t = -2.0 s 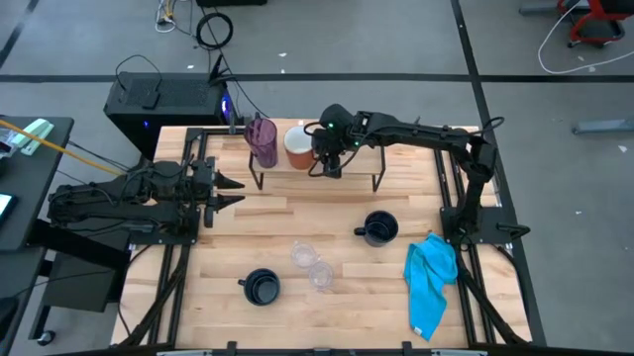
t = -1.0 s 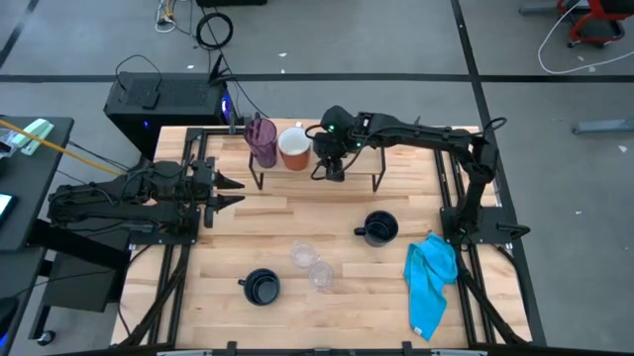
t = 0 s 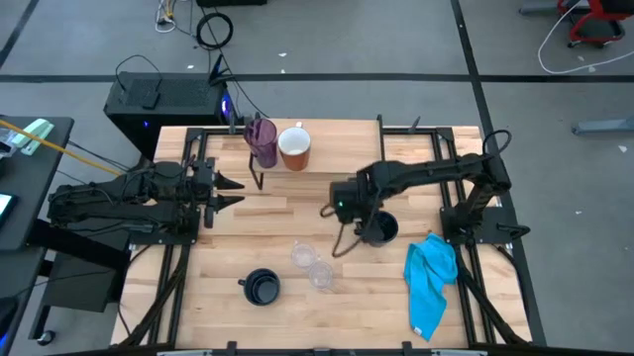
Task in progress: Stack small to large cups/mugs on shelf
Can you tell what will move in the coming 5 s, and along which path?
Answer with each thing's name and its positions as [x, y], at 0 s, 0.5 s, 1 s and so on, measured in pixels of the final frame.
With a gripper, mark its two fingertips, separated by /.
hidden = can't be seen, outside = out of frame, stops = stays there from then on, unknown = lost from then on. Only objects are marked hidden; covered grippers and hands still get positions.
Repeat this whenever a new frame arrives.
large black mug: [379, 228] hidden [379, 228] [377, 227] [368, 232] [354, 234] [345, 224] [342, 196] [345, 165] [347, 149] [346, 146]
robot's right gripper: [361, 228]/[358, 214] [395, 239]/[388, 229] [403, 236]/[395, 230] [396, 236]/[392, 233] [386, 239]/[385, 239] [367, 239]/[366, 238] [361, 235]/[360, 234] [356, 203]/[356, 201] [357, 172]/[357, 171] [359, 158]/[359, 157] [356, 156]/[356, 155]

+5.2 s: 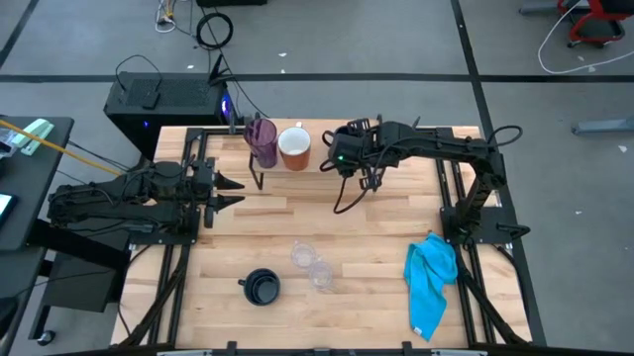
large black mug: [346, 145] [345, 146] [345, 146] [345, 146] [345, 146] [345, 146] [342, 147] [335, 150] [331, 152] stops
robot's right gripper: [357, 154]/[357, 153] [357, 155]/[356, 151] [356, 157]/[355, 151] [345, 157]/[343, 146] [357, 134]/[360, 121] [368, 130]/[369, 119] [361, 138]/[362, 129] [353, 151]/[354, 141] [348, 158]/[347, 148] [345, 155]/[346, 145] [345, 149]/[346, 139]

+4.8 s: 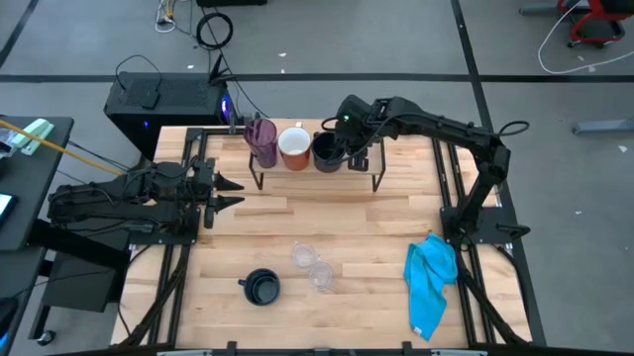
small dark teal mug: [261, 287] [261, 287] [261, 287] [261, 287] [261, 287] [261, 287] [261, 287] [256, 284] [251, 281] [251, 270] [258, 256]
robot's left gripper: [244, 188]/[245, 198] [244, 188]/[245, 198] [241, 212]/[240, 222] [244, 251]/[244, 259] [252, 267]/[254, 276] [252, 268]/[256, 278] [256, 269]/[259, 277] [256, 272]/[257, 274] [255, 266]/[255, 268] [263, 257]/[261, 259] [270, 244]/[267, 246]
robot's right gripper: [347, 151]/[348, 141] [349, 146]/[350, 136] [353, 160]/[355, 151] [353, 171]/[354, 161] [352, 170]/[353, 161] [352, 170]/[353, 162] [350, 172]/[350, 164] [350, 173]/[350, 165] [348, 185]/[348, 178] [348, 194]/[347, 186] [350, 209]/[349, 201]

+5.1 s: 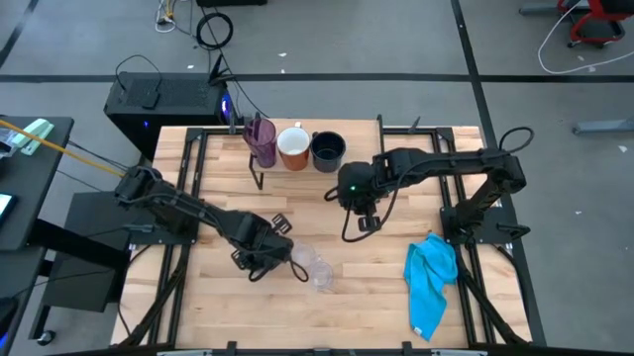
small dark teal mug: [260, 253] [261, 251] [261, 251] [261, 251] [260, 251] [260, 251] [260, 251] [264, 243] [271, 229] [285, 213] [303, 214]
robot's left gripper: [271, 243]/[269, 245] [277, 237]/[272, 242] [271, 233]/[265, 244] [251, 232]/[255, 239] [251, 232]/[255, 240] [252, 233]/[255, 241] [258, 237]/[259, 239] [263, 228]/[263, 229] [271, 218]/[271, 219] [283, 200]/[283, 202] [302, 202]/[302, 203]
robot's right gripper: [352, 212]/[350, 204] [352, 216]/[350, 208] [350, 216]/[349, 208] [353, 204]/[351, 196] [358, 196]/[358, 187] [357, 196]/[356, 188] [355, 198]/[354, 190] [354, 200]/[354, 192] [349, 200]/[349, 192] [351, 202]/[350, 194] [365, 207]/[364, 199]

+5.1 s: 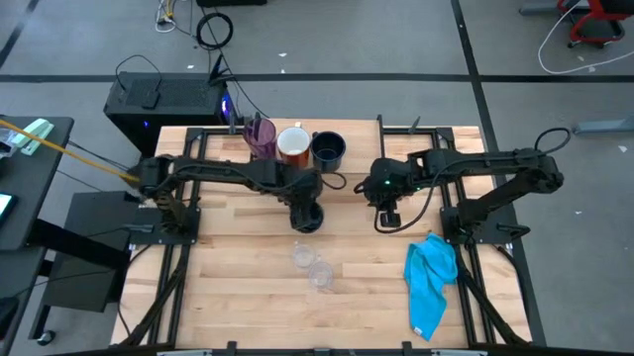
small dark teal mug: [307, 215] [319, 220] [324, 222] [325, 226] stops
robot's left gripper: [305, 203]/[305, 204] [318, 208]/[318, 209] [323, 211]/[323, 212] [324, 214]/[324, 216] [326, 210]/[327, 216] [326, 205]/[327, 215] [313, 228]/[312, 231] [291, 218]/[291, 221] [275, 213]/[275, 215] [262, 204]/[262, 205] [252, 194]/[253, 195]
robot's right gripper: [368, 207]/[367, 200] [380, 211]/[379, 204] [379, 211]/[378, 205] [381, 211]/[380, 205] [381, 211]/[380, 205] [380, 211]/[379, 205] [368, 200]/[367, 194] [353, 186]/[354, 180] [336, 169]/[337, 156] [324, 166]/[324, 153] [324, 164]/[324, 153]

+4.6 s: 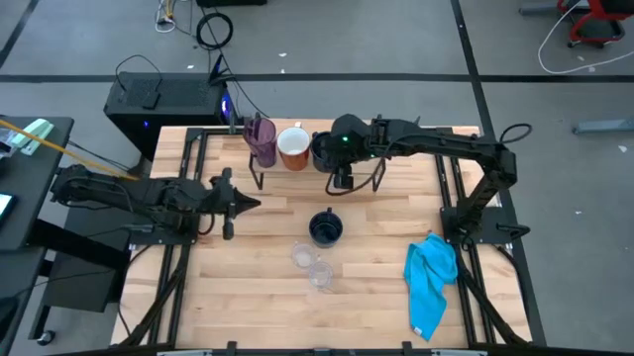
large black mug: [327, 151] [327, 151] [327, 146] [329, 139] [329, 133] [329, 131] [329, 129] [329, 126] stops
robot's left gripper: [260, 202]/[260, 203] [250, 192]/[250, 193] stops
robot's right gripper: [324, 167]/[324, 154] [325, 163]/[325, 152] [326, 158]/[326, 151] [328, 152]/[328, 145] [331, 145]/[330, 138] [331, 143]/[329, 136] [334, 137]/[332, 130] [335, 135]/[333, 128] stops

